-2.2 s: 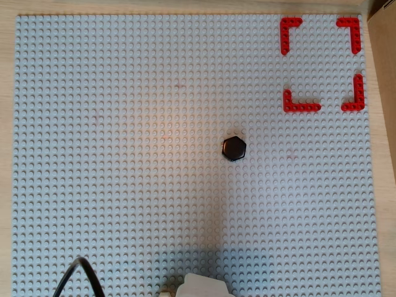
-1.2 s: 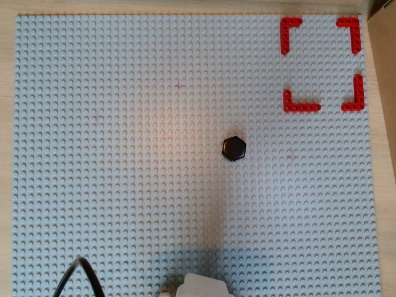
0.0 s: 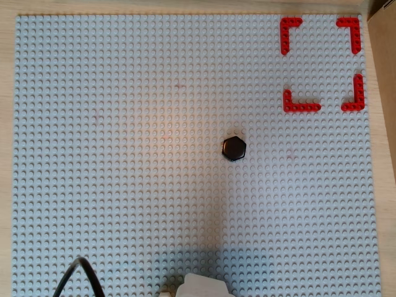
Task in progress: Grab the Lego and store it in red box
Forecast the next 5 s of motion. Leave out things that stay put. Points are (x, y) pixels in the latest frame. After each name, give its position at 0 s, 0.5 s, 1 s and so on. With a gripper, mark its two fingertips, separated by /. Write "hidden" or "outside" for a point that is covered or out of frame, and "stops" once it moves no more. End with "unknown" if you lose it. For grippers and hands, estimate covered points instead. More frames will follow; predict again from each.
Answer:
white robot gripper: outside outside outside outside outside (192, 181)/(203, 177) (202, 170)/(223, 165) (211, 159)/(243, 154) (215, 154)/(250, 148) stops

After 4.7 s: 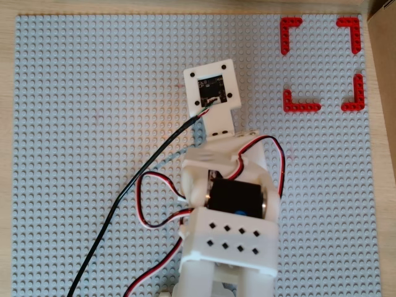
white robot gripper: (213, 153)/(249, 147) (215, 154)/(248, 148) (217, 154)/(247, 149) (215, 154)/(243, 149) (208, 152)/(235, 147) (201, 150)/(227, 144) (199, 149)/(224, 142) (206, 142)/(231, 137) (238, 118)/(264, 115) (270, 93)/(296, 92) (292, 80)/(318, 82)

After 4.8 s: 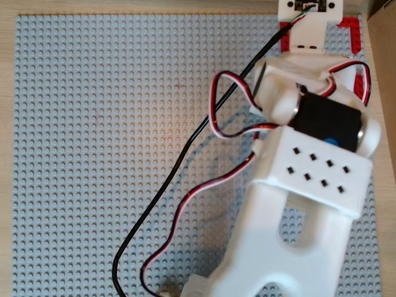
white robot gripper: (290, 78)/(316, 79) (296, 83)/(322, 86) (292, 111)/(316, 116) (248, 230)/(260, 234) outside outside outside outside outside outside outside

